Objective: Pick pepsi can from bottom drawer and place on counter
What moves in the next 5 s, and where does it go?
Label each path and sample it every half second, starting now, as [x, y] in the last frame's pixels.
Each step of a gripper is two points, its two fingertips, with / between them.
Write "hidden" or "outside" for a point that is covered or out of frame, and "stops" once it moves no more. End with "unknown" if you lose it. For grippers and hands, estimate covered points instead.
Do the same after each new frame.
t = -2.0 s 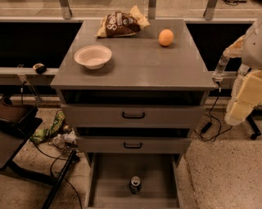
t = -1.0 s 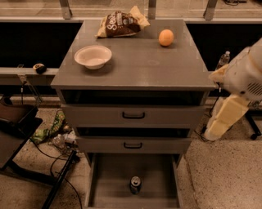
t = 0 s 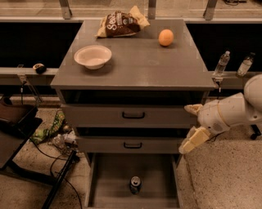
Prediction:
white robot gripper with yellow fingers: [181, 151]/[185, 108] [186, 161]/[191, 118] [187, 171]/[196, 129] [178, 177]/[187, 135] [168, 182]/[179, 142] [159, 187]/[168, 149] [155, 186]/[162, 151] [154, 187]/[161, 152] [147, 193]/[154, 159] [139, 198]/[146, 167] [131, 197]/[136, 171]

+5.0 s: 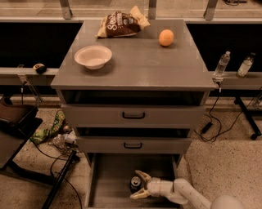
blue pepsi can: [136, 185] [132, 185] [138, 185] [151, 186] [167, 176] [183, 152] [192, 140] [202, 113] [212, 85] [217, 59] [214, 36]
white robot gripper with yellow fingers: [131, 197]/[136, 171] [126, 192]/[129, 175] [131, 188]/[133, 175] [144, 188]/[146, 175] [159, 177]/[160, 165] [175, 151]/[176, 140] [183, 139]/[185, 128] [192, 110]/[194, 99] [201, 81]/[204, 69] [206, 53]/[210, 41] [202, 27]/[208, 17]

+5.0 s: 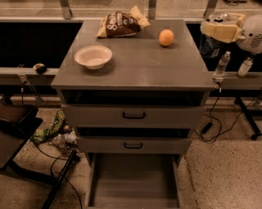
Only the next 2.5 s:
blue pepsi can: [214, 36] [195, 45] [183, 51] stops
white robot gripper with yellow fingers: [202, 27]/[208, 17] [184, 37]/[189, 29] [174, 42]/[179, 37] [175, 43]/[180, 37] [174, 43]/[180, 36] [175, 44]/[190, 31]

